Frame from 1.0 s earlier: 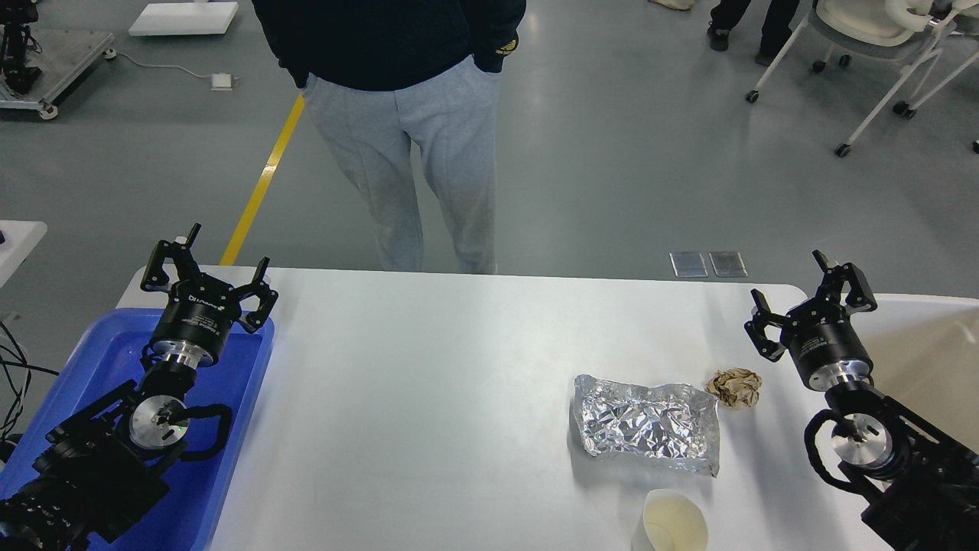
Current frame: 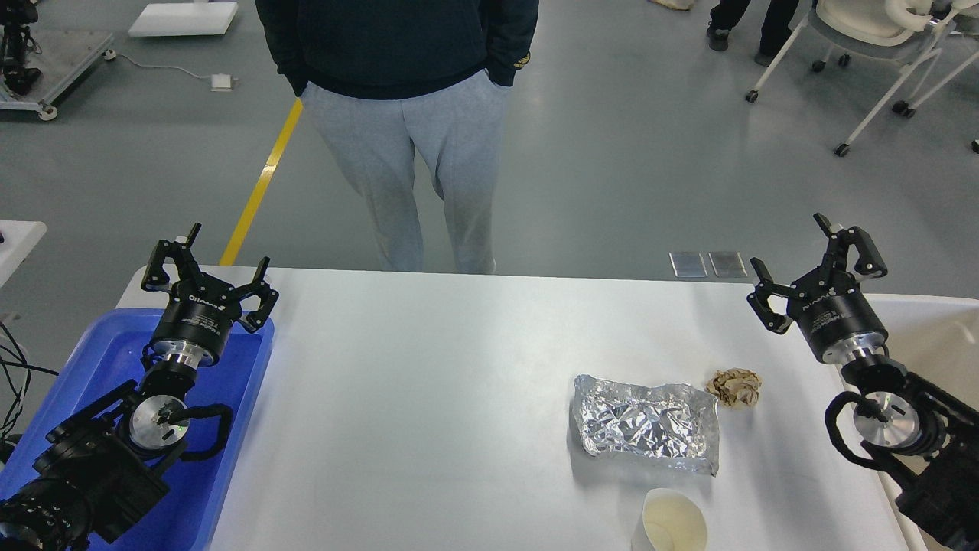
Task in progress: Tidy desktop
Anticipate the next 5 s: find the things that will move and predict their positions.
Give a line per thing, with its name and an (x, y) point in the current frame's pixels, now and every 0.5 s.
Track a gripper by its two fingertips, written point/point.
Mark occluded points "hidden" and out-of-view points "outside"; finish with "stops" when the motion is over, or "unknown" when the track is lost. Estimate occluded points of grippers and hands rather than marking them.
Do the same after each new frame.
white paper cup: (670, 528) (670, 528) (670, 528) (670, 528) (670, 528) (670, 528) (669, 528) (669, 528) (673, 518) (702, 450) (741, 381)
robot's right gripper: (827, 218)/(767, 256) (772, 212)/(740, 271) (712, 327)/(731, 368) (697, 445)/(737, 461) (705, 486)/(753, 499) (684, 493)/(734, 514) (656, 497)/(707, 508) (665, 507)/(671, 507) (678, 504)/(678, 504) (700, 444)/(700, 444) (743, 364)/(743, 364)

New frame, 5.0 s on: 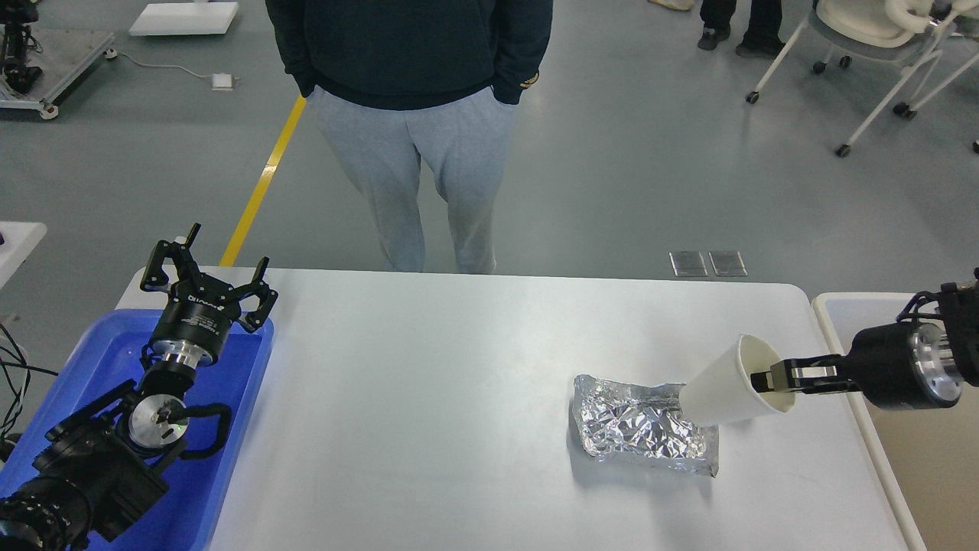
white paper cup: (737, 384) (799, 335) (854, 297) (935, 296) (962, 355) (970, 398) (974, 419) (926, 439) hidden hidden hidden
robot's right gripper: (741, 367)/(741, 367) (795, 308)/(795, 308) (871, 286)/(871, 286) (970, 291)/(970, 291) outside outside outside outside outside outside outside/(977, 290)

